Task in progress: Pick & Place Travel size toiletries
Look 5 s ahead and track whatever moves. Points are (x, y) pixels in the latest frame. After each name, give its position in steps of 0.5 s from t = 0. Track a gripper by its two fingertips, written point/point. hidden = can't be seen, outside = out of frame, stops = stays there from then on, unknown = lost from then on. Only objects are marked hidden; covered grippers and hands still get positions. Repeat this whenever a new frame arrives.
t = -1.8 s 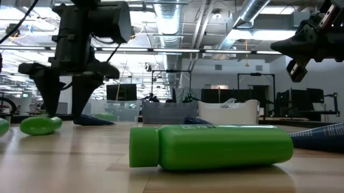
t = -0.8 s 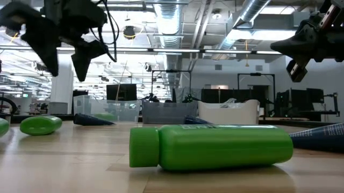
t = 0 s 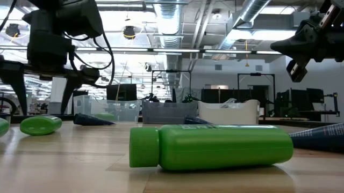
green bottle: (41, 125) (40, 125) (38, 126) (85, 113) (123, 95) (123, 89) (118, 91) (112, 102) (113, 111) (114, 117) (116, 117)
robot's left gripper: (60, 115)/(26, 115) (51, 127)/(16, 127) (43, 127)/(29, 127) (68, 121)/(58, 122) (111, 99)/(109, 100) (117, 88)/(118, 89) (108, 94)/(109, 95) (99, 104)/(101, 104) (95, 113)/(98, 114) (108, 86)/(114, 85) (110, 24)/(95, 6)

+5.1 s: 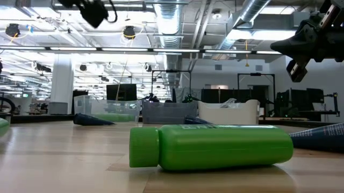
green bottle: (1, 128) (1, 128) (1, 128) (1, 128) hidden hidden (58, 96) (106, 65) (100, 81) (100, 97) (100, 113)
robot's left gripper: (107, 16)/outside outside (33, 34)/outside outside outside (2, 139)/outside (98, 91)/(79, 92) (127, 61)/(129, 61) (112, 84)/(116, 85) (111, 102)/(115, 103) (118, 91)/(124, 92)

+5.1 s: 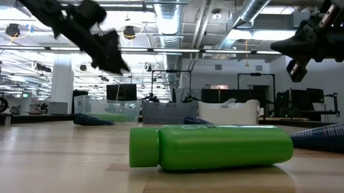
green bottle: (211, 147) (211, 147) (211, 147) (211, 147) (211, 147) (211, 147) (212, 147) (217, 146) (223, 146) (201, 117) (162, 71)
robot's left gripper: (124, 76)/(131, 72) (125, 17)/outside (119, 10)/outside (147, 65)/(118, 21) (154, 85)/(138, 59) (152, 99)/(138, 79) (143, 129)/(132, 130) (148, 130)/(138, 135) (154, 139)/(148, 142) (166, 93)/(165, 86) (148, 28)/(151, 25)

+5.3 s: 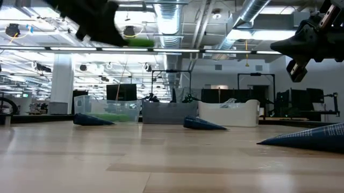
green bottle: (101, 117) (101, 117) (101, 117) (98, 117) (98, 117) (98, 117) (98, 117) (98, 117) (98, 117) (97, 117) (94, 117)
green bottle: (138, 43) (116, 84) (107, 109) (109, 117) stops
dark blue tube: (92, 120) (92, 120) (92, 120) (92, 120) (92, 120) (92, 120) (92, 120) (92, 120) (92, 120) (96, 117) (111, 103)
robot's left gripper: (124, 45)/(127, 44) (103, 84)/(107, 84) (98, 100)/(103, 101) (114, 76)/(123, 72) (97, 80)/(106, 72) (76, 106)/(89, 104) (78, 113)/(87, 113) (81, 115)/(87, 114) (76, 121)/(82, 121) (76, 123)/(80, 124) (79, 123)/(83, 122)

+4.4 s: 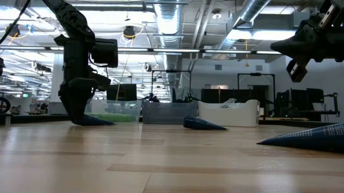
green bottle: (98, 117) (94, 117) (91, 117) stops
dark blue tube: (92, 120) (108, 106) (124, 92) (144, 50) (163, 57) (173, 83) (175, 93) (170, 99) (166, 105) hidden hidden
robot's left gripper: (75, 124)/(79, 124) (80, 123)/(83, 123) (106, 96)/(111, 89) (141, 59)/(145, 51) (159, 64)/(164, 60) (170, 92)/(173, 92) (165, 100)/(169, 100) (161, 104)/(164, 104) (158, 111)/(162, 112) (159, 102)/(166, 102) (188, 63)/(189, 57)

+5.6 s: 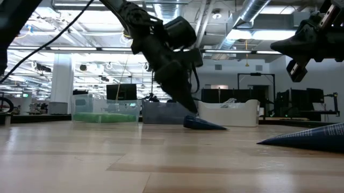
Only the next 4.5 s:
dark blue tube: (203, 124) (205, 124) (206, 124) (206, 124) (207, 113) (187, 74) (175, 93) hidden hidden hidden
robot's left gripper: (198, 111)/(196, 109) (195, 119)/(196, 118) (195, 123)/(197, 123) (194, 127)/(196, 128) (196, 117)/(198, 117) (178, 78)/(182, 78) (166, 95)/(169, 95) (165, 99)/(168, 99) (148, 3)/(150, 0) outside
robot's right gripper: (270, 48)/(270, 48) (270, 48)/(270, 48) (270, 48)/(270, 48) (270, 48)/(270, 48) (270, 48)/(270, 48) (270, 48)/(270, 48) (270, 48)/(270, 48) (270, 48)/(270, 48) (270, 47)/(270, 47) (268, 11)/(267, 14)

